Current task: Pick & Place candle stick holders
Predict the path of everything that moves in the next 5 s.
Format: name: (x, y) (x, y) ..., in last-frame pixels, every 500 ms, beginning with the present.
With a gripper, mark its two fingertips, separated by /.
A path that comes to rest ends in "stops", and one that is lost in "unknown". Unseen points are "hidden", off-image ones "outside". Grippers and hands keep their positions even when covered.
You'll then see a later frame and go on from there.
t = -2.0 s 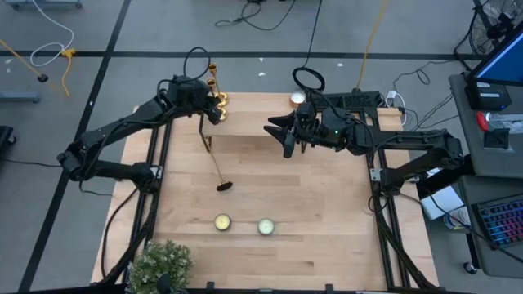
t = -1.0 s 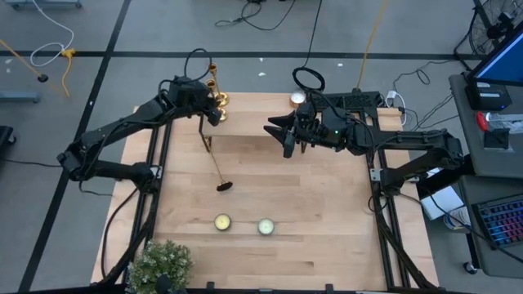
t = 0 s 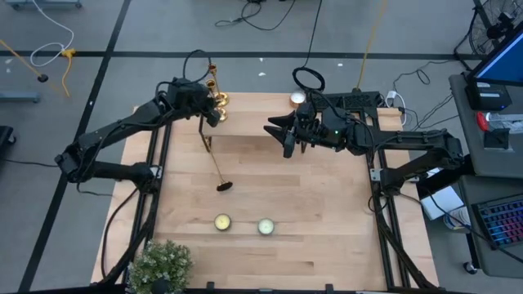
robot's left gripper: (216, 99)/(219, 102) (207, 104)/(210, 107) (191, 118)/(194, 121) (188, 162)/(187, 164) (190, 160)/(186, 160) (230, 205)/(228, 208) (221, 216)/(223, 220) (217, 210)/(219, 214) (206, 210)/(208, 215) (204, 212)/(206, 217) (207, 218)/(209, 223)
robot's right gripper: (264, 126)/(268, 119) (264, 126)/(268, 119) (264, 124)/(268, 117) (263, 127)/(267, 120) (264, 146)/(264, 140) (269, 159)/(266, 153) (274, 173)/(271, 167) (280, 200)/(278, 188) (270, 229)/(269, 210) (273, 237)/(272, 218) (268, 231)/(268, 212)

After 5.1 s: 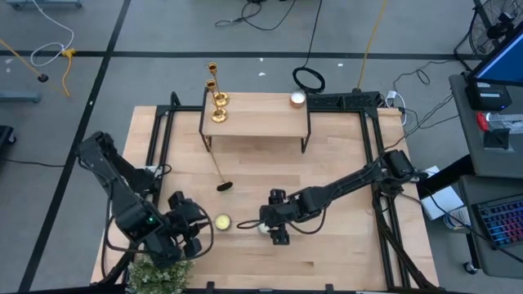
pale green tin candle: (266, 226) (266, 226) (266, 226) (266, 226) hidden hidden hidden hidden (284, 133) (293, 119) (295, 117)
robot's right gripper: (267, 231)/(267, 212) (265, 234)/(266, 216) (264, 237)/(265, 217) (264, 239)/(265, 219) (264, 241)/(265, 221) (263, 236)/(266, 221) (265, 226)/(271, 212) (257, 192)/(267, 181) (274, 138)/(287, 131) (284, 125)/(296, 116) (288, 121)/(300, 111)

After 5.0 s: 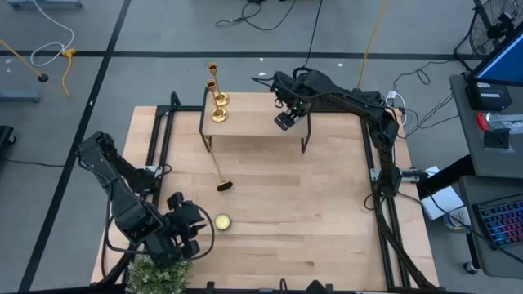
robot's right gripper: (288, 121)/(300, 111) (288, 118)/(301, 110) (288, 119)/(301, 112) (287, 119)/(301, 112) (287, 119)/(302, 111) (288, 120)/(303, 112) (288, 117)/(304, 109) (291, 110)/(306, 103) (281, 129)/(288, 124) (278, 120)/(279, 120) (284, 117)/(284, 117)

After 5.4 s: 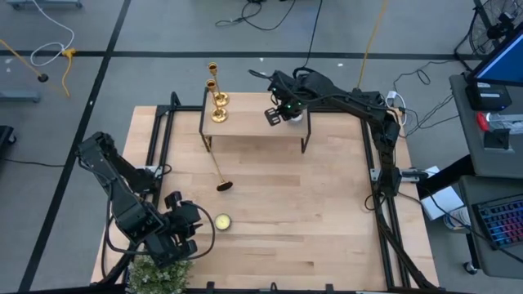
robot's left gripper: (201, 220)/(202, 225) (200, 220)/(202, 226) (200, 220)/(202, 225) (200, 220)/(202, 225) (200, 220)/(202, 225) (200, 220)/(202, 225) (201, 221)/(202, 226) (201, 221)/(203, 226) (214, 219)/(216, 224) (222, 209)/(225, 213) (214, 206)/(219, 207)
robot's right gripper: (284, 116)/(284, 116) (279, 121)/(279, 121) (287, 120)/(287, 120) (291, 119)/(291, 119) (291, 118)/(291, 118) (285, 113)/(285, 113) (287, 93)/(287, 93) (280, 129)/(280, 129) (269, 202)/(269, 202) (283, 203)/(283, 203) (302, 195)/(302, 195)

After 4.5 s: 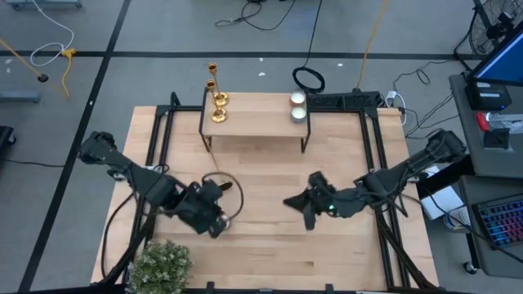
robot's left gripper: (222, 209)/(225, 213) (214, 206)/(219, 207) (237, 243)/(244, 246) (250, 241)/(266, 247) (241, 215)/(252, 229) (215, 216)/(232, 224) (210, 216)/(230, 223) (214, 223)/(234, 229) stops
robot's right gripper: (283, 203)/(283, 203) (302, 195)/(302, 195) (313, 196)/(313, 196) (316, 196)/(316, 196) stops

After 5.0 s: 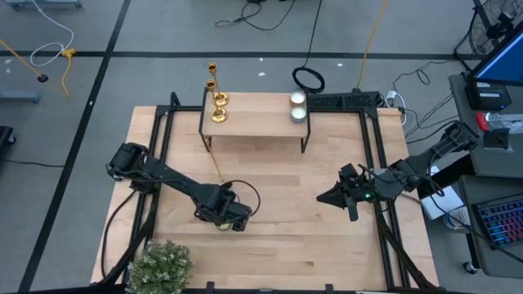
yellow tin candle: (222, 222) (222, 222) (222, 222) (222, 222) (223, 221) (225, 220) (226, 220) (232, 217) (251, 183) (258, 141) (256, 128)
robot's left gripper: (213, 221)/(233, 227) (209, 221)/(229, 227) (213, 221)/(232, 227) (214, 226)/(233, 232) (219, 222)/(233, 227) (218, 218)/(237, 225) (220, 219)/(234, 224) (223, 217)/(237, 223) (244, 182)/(259, 189) (254, 137)/(268, 141) (248, 122)/(261, 127)
robot's right gripper: (317, 199)/(317, 199) (317, 199)/(317, 199) (317, 197)/(317, 197) (317, 197)/(317, 197) (317, 197)/(317, 197) (317, 197)/(317, 197) (317, 197)/(317, 197) (317, 197)/(317, 197) (317, 197)/(317, 197) (316, 196)/(316, 196) (310, 176)/(310, 176)

